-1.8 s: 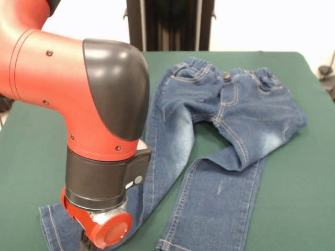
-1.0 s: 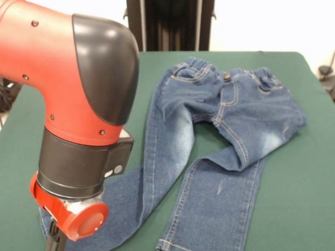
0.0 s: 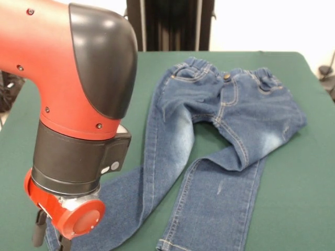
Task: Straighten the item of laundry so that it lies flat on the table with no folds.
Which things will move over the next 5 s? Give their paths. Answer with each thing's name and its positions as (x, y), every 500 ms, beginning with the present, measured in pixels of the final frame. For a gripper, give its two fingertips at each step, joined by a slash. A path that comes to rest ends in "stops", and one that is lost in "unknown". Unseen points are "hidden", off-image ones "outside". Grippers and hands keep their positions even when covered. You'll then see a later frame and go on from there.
blue denim jeans: (196, 156) (196, 156) (196, 156) (196, 156) (196, 156) (196, 156) (196, 156) (196, 156) (194, 156) (188, 155) (184, 151)
gripper: outside/(38, 248) outside/(40, 247) outside/(53, 238) outside/(64, 235) outside/(67, 238) outside/(66, 239) (69, 248)/(69, 248) (69, 248)/(69, 248) (67, 241)/(67, 241) (34, 232)/(34, 232) outside

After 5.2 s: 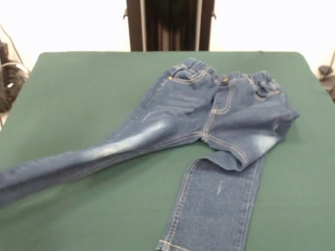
blue denim jeans: (182, 149) (170, 152) stops
gripper: outside outside outside outside outside outside outside (15, 174)/(1, 159) (53, 178)/(36, 163) (101, 177)/(76, 162) (185, 156)/(150, 143)

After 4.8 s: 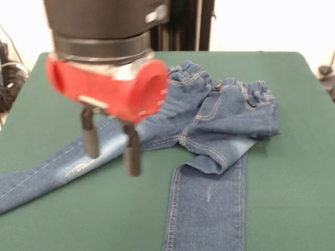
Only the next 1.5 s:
gripper: (129, 173)/(100, 158) (211, 139)/(171, 127) (260, 54)/(215, 49) (248, 40)/(208, 35)

